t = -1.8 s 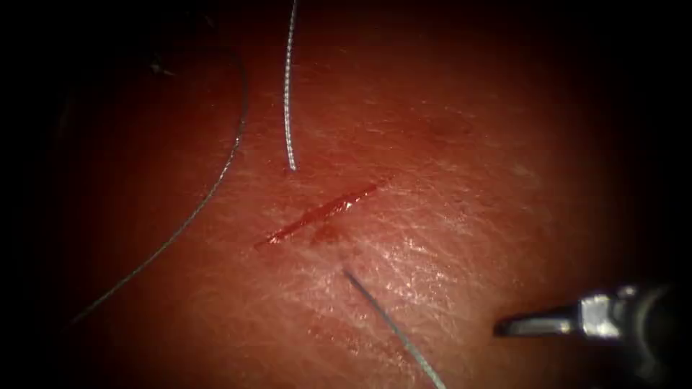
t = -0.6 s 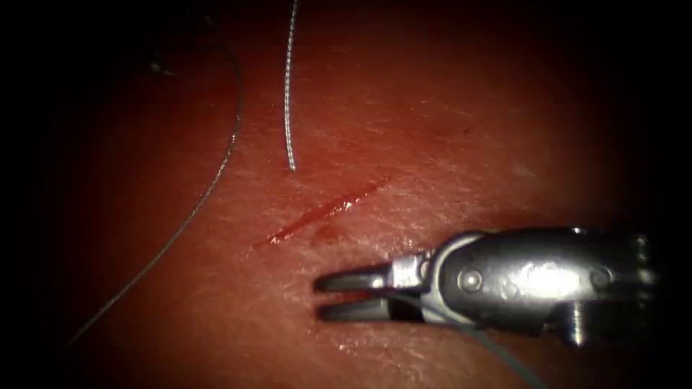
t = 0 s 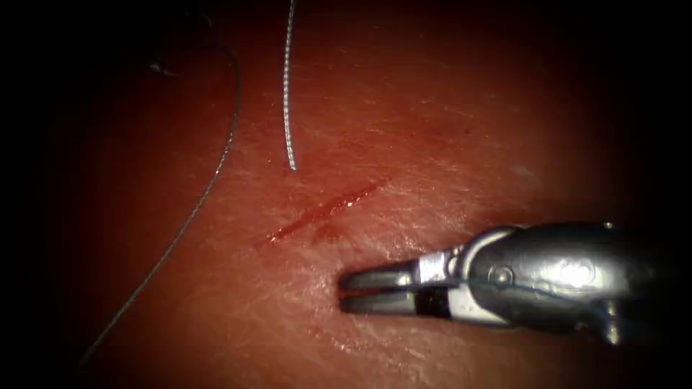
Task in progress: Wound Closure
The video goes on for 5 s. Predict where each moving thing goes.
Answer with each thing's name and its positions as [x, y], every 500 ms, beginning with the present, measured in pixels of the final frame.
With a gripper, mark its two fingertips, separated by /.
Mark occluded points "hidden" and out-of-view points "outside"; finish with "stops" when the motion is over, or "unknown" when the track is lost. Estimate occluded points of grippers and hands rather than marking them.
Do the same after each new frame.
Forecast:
green braided suture thread: [295, 207] [268, 206] [260, 205] [265, 207] [272, 209] [279, 211] [287, 214] [290, 216] [259, 205] [261, 206] [267, 208]
right gripper: [339, 282]/[341, 305] outside outside [446, 296]/[472, 388] [418, 294]/[440, 370] [372, 289]/[385, 339] [327, 285]/[331, 309] [341, 310]/[345, 334] outside outside [474, 258]/[491, 362]

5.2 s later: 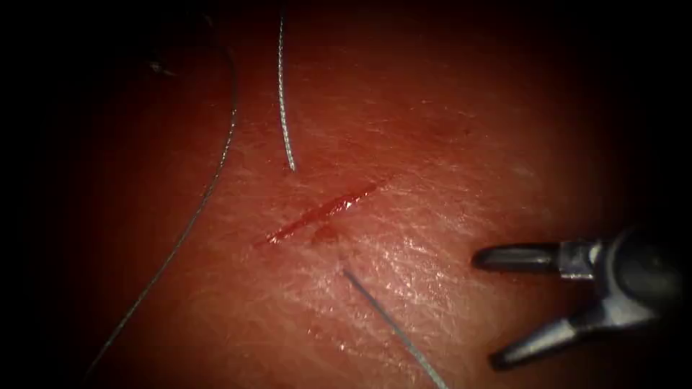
green braided suture thread: [269, 209] [269, 209] [269, 209] [268, 208] [267, 208] [265, 207] [262, 206] [262, 206] [270, 210] [272, 210] [290, 212]
right gripper: [474, 258]/[491, 362] [391, 261]/[412, 359] [330, 252]/[346, 343] [341, 298]/[354, 359] [352, 345]/[361, 375] [361, 383]/[368, 388] outside outside [450, 264]/[481, 359] [375, 254]/[396, 345] [344, 280]/[355, 336]

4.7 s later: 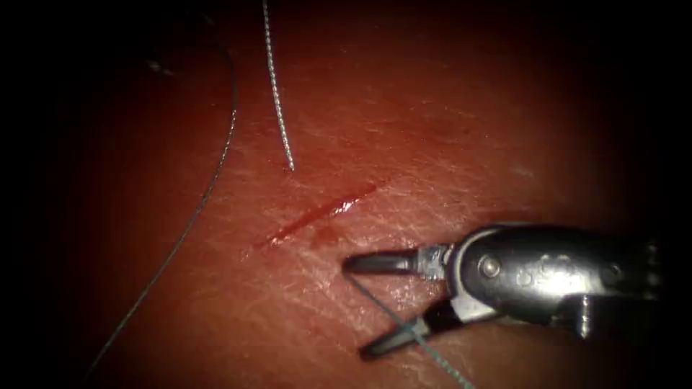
green braided suture thread: [272, 210] [302, 213] [307, 220] [268, 209] [255, 205] [259, 206] [268, 209] [270, 210] [269, 209] [265, 209] [262, 209]
right gripper: [344, 265]/[362, 353] [345, 290]/[350, 325] [367, 334]/[371, 357] outside outside outside outside [407, 247]/[438, 338] [347, 276]/[370, 353] [355, 330]/[370, 370] [363, 384]/[371, 388]

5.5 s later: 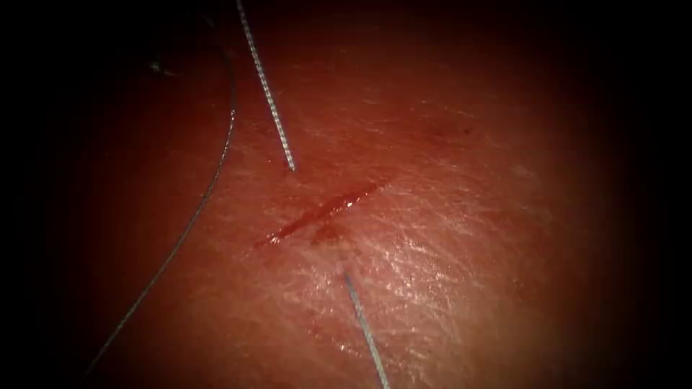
green braided suture thread: [252, 204] [256, 205] [261, 207] [300, 213] [309, 209] [309, 214] [262, 213] [276, 221] [291, 229] stops
right gripper: outside outside [397, 245]/[418, 341] [348, 269]/[354, 309] [343, 270]/[344, 295] [337, 296]/[339, 319] [385, 386]/[394, 388] [427, 240]/[441, 286] [469, 94]/[488, 185] [307, 69]/[306, 146] [270, 97]/[264, 167]

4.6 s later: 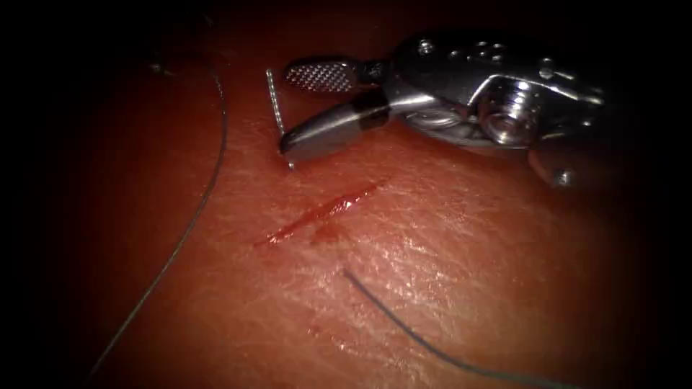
green braided suture thread: [291, 229] [291, 229] [294, 231] [311, 223] [315, 213] [313, 204] stops
left gripper: outside outside outside outside outside outside outside [218, 238]/[205, 388] [430, 255]/[432, 388] [553, 259]/[563, 385] [591, 282]/[601, 346]
right gripper: [285, 73]/[282, 148] [266, 103]/[259, 172] [271, 135]/[271, 162] [277, 97]/[278, 115] [271, 68]/[272, 86] [285, 33]/[288, 64] [399, 10]/[404, 74] [509, 33]/[517, 117] [507, 51]/[516, 136] [507, 61]/[515, 146] [503, 62]/[511, 147]

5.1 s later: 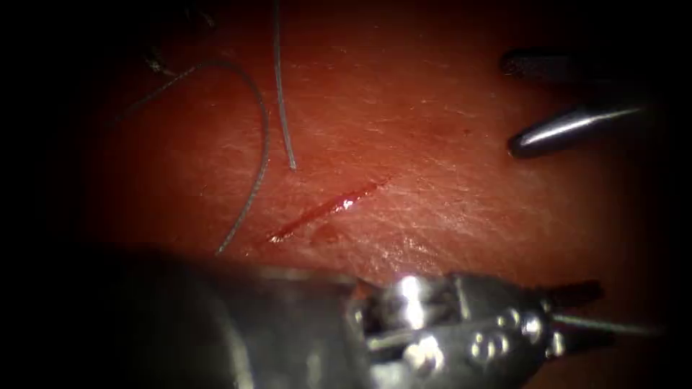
green braided suture thread: [311, 204] [309, 201] [305, 205] [303, 214] [302, 216] [297, 215] [295, 202] [296, 171] [294, 173] [296, 178] [296, 188]
left gripper: [599, 289]/[610, 336] [471, 297]/[477, 317] [323, 281]/[325, 305] [327, 284]/[327, 310] [323, 290]/[323, 312] [285, 207]/[271, 360] [275, 126]/[275, 368] [308, 49]/[362, 317] [425, 67]/[447, 294] [461, 89]/[462, 294] [477, 202]/[477, 220]
right gripper: [502, 63]/[510, 147] [498, 71]/[508, 158] [362, 175]/[388, 285] [267, 256]/[295, 360] [251, 287]/[254, 310] [258, 276]/[262, 297] [272, 238]/[274, 256] [294, 160]/[295, 176] [305, 157]/[306, 173] [285, 165]/[287, 182] [283, 166]/[284, 183]

